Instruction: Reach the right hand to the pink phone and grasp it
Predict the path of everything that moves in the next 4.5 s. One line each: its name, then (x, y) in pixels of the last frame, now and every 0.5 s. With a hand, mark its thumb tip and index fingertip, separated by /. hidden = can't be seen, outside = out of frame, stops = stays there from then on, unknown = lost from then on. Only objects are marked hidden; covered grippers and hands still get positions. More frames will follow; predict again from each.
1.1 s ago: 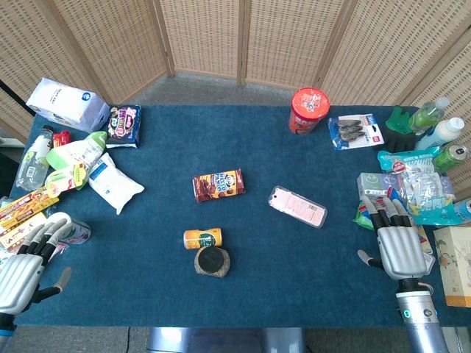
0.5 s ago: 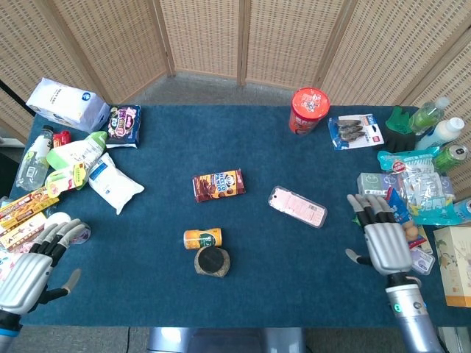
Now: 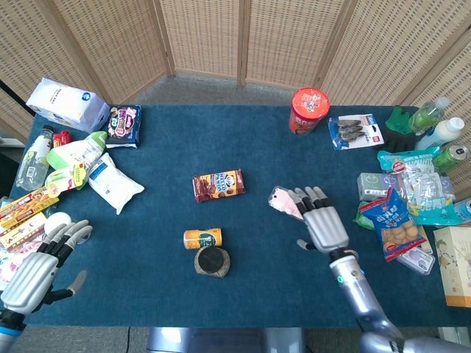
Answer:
pink phone: (297, 207) (297, 207) (297, 207) (299, 200) (300, 200) (300, 200) (299, 203) (296, 208) (289, 207) (281, 201)
left robot hand: (85, 271)/(92, 227) (78, 272)/(85, 228) (77, 273)/(82, 228) (74, 275)/(79, 230) (71, 277)/(77, 233) (69, 277)/(73, 233) (68, 278)/(73, 234) (70, 281)/(75, 236) (75, 283)/(81, 238) (76, 287)/(83, 243)
right robot hand: (298, 241)/(288, 191) (288, 229)/(274, 183) (300, 223)/(286, 178) (308, 213)/(293, 168) (302, 217)/(288, 172) (301, 216)/(287, 177) (300, 217)/(290, 186) (297, 221)/(289, 193) (291, 221)/(282, 191) (282, 217)/(275, 185)

